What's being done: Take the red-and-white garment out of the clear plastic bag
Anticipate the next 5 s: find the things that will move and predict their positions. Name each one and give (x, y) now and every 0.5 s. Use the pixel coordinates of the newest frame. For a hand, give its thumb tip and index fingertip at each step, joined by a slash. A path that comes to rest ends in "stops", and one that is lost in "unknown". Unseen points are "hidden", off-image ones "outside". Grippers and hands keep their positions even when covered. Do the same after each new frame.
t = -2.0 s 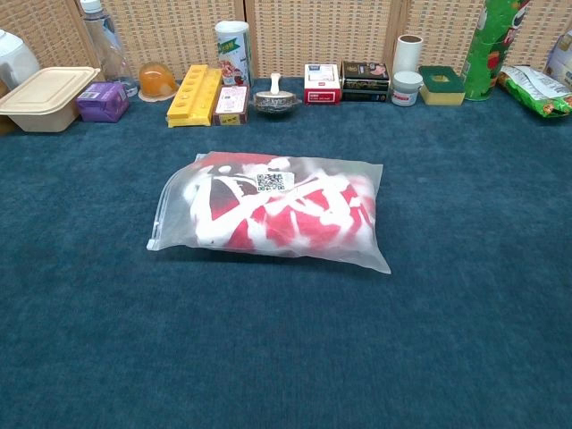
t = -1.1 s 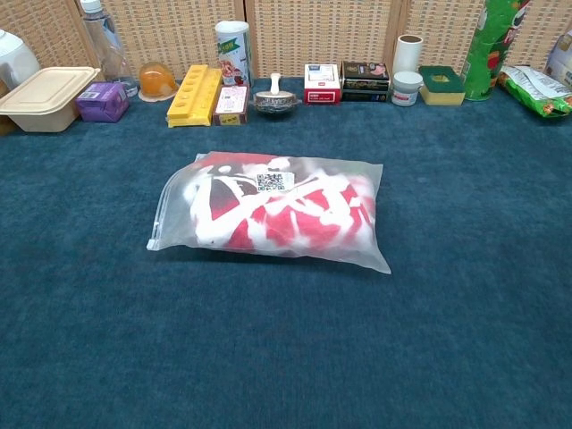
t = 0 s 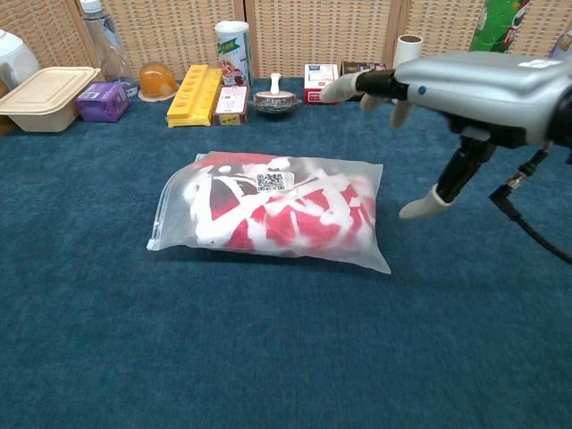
clear plastic zip bag: (272, 209) (272, 209) (269, 208) (277, 189) (281, 192) (284, 194) (282, 203) (287, 201) (332, 183) (317, 206) (289, 228)
red-and-white patterned garment: (279, 205) (279, 205) (277, 205) (281, 190) (282, 192) (283, 194) (282, 201) (289, 199) (328, 183) (316, 204) (292, 225)
right robot hand: (401, 214)/(322, 97) (324, 248)/(254, 146) (316, 245)/(252, 156) (336, 192)/(267, 114) (329, 201)/(254, 133) (321, 206)/(250, 148) (312, 215)/(249, 169) (295, 212)/(265, 176) (319, 202)/(311, 166) (315, 226)/(304, 184) (294, 251)/(282, 206)

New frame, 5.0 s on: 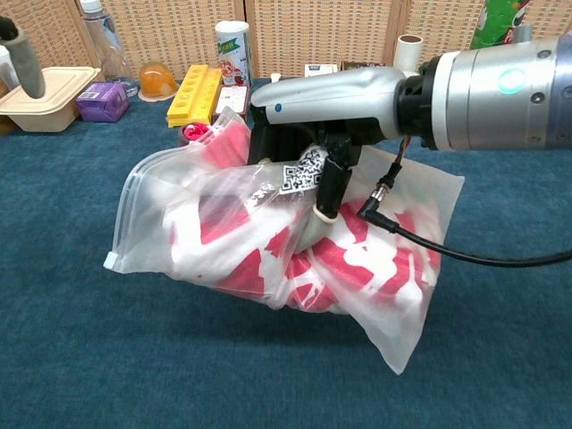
clear plastic zip bag: (289, 228) (267, 234) (256, 232) (247, 224) (243, 212) (247, 206) (237, 207) (239, 217) (254, 208) (259, 219) (264, 218)
red-and-white patterned garment: (292, 225) (273, 231) (264, 230) (255, 221) (249, 208) (249, 203) (236, 206) (239, 214) (255, 206) (265, 219) (269, 217)
left robot hand: (0, 143)/(38, 96) (55, 182)/(105, 134) (88, 203)/(136, 157) (123, 200)/(163, 159) (136, 173)/(166, 146) (146, 159)/(165, 145) (137, 143)/(154, 134) (143, 158)/(157, 148) (161, 175)/(173, 165) (182, 185)/(193, 174) (189, 179)/(200, 169)
right robot hand: (294, 251)/(282, 206) (275, 257)/(264, 211) (266, 256)/(256, 208) (256, 247)/(248, 198) (242, 230)/(240, 178) (228, 219)/(232, 164) (225, 224)/(241, 170) (229, 231)/(240, 181) (252, 223)/(251, 180) (285, 214)/(250, 160) (323, 183)/(261, 102)

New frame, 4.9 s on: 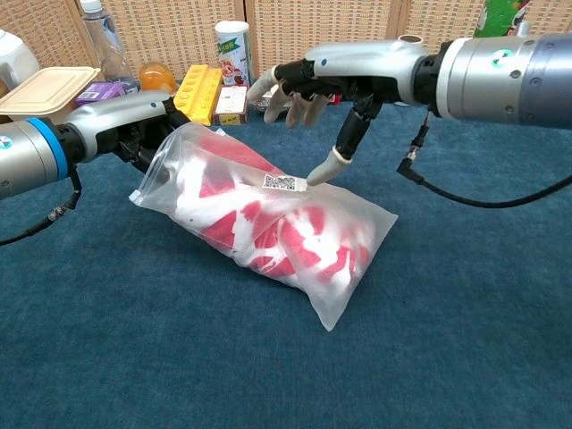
clear plastic zip bag: (264, 218) (267, 220) (268, 222) (272, 223) (273, 224) (276, 225) (276, 224) (274, 224) (277, 223) (272, 222) (265, 221)
red-and-white patterned garment: (268, 217) (272, 218) (273, 220) (276, 222) (277, 223) (281, 223) (281, 223) (278, 222) (281, 222) (274, 220) (267, 218)
left robot hand: (188, 180)/(198, 169) (196, 178)/(206, 167) (197, 179)/(206, 168) (201, 181)/(211, 170) (200, 181)/(210, 170) (205, 181)/(214, 171) (202, 181)/(212, 170) (200, 179)/(210, 168) (205, 178)/(215, 167) (204, 175)/(214, 165) (201, 173)/(211, 163)
right robot hand: (309, 182)/(249, 97) (377, 187)/(308, 120) (439, 223)/(382, 178) (419, 288)/(367, 263) (392, 301)/(347, 285) (356, 311)/(313, 298) (365, 306)/(332, 296) (375, 307)/(336, 294) (366, 307)/(327, 295) (346, 307)/(326, 295) (333, 307)/(331, 294)

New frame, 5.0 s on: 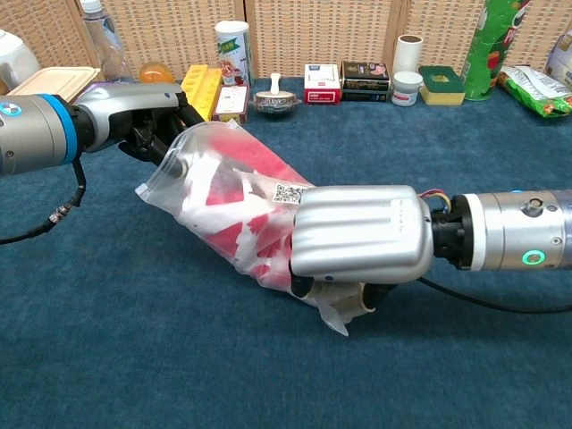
clear plastic zip bag: (265, 221) (279, 228) (285, 228) (281, 225) (272, 222) (266, 204) (309, 194) (358, 191) (395, 186) (420, 171) (398, 165)
red-and-white patterned garment: (267, 218) (282, 225) (288, 225) (283, 222) (273, 219) (263, 199) (256, 178) (207, 168) (162, 163) (149, 193) (137, 212)
left robot hand: (201, 173)/(211, 163) (212, 179)/(222, 168) (223, 176)/(232, 165) (221, 174)/(231, 163) (216, 168)/(225, 158) (202, 153)/(211, 142) (163, 126)/(152, 106) (109, 101)/(92, 79) (56, 82)/(42, 62) (41, 105)/(69, 83) (18, 134)/(48, 41)
right robot hand: (333, 307)/(331, 294) (357, 318)/(322, 300) (356, 315)/(293, 300) (338, 308)/(299, 305) (322, 302)/(307, 300) (340, 285)/(332, 282) (415, 242)/(408, 241) (469, 211)/(463, 211) (513, 190)/(507, 189) (550, 187)/(552, 161) (570, 170)/(476, 134)

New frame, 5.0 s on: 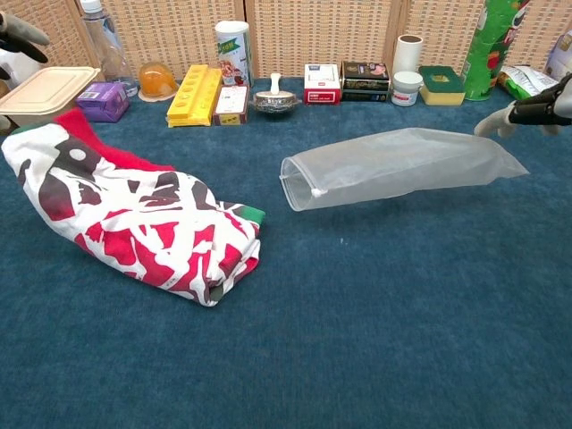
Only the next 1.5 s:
clear plastic zip bag: (398, 165) (395, 186) (393, 198) (393, 198)
robot's left hand: (18, 88) outside outside outside
robot's right hand: (543, 156) outside outside outside

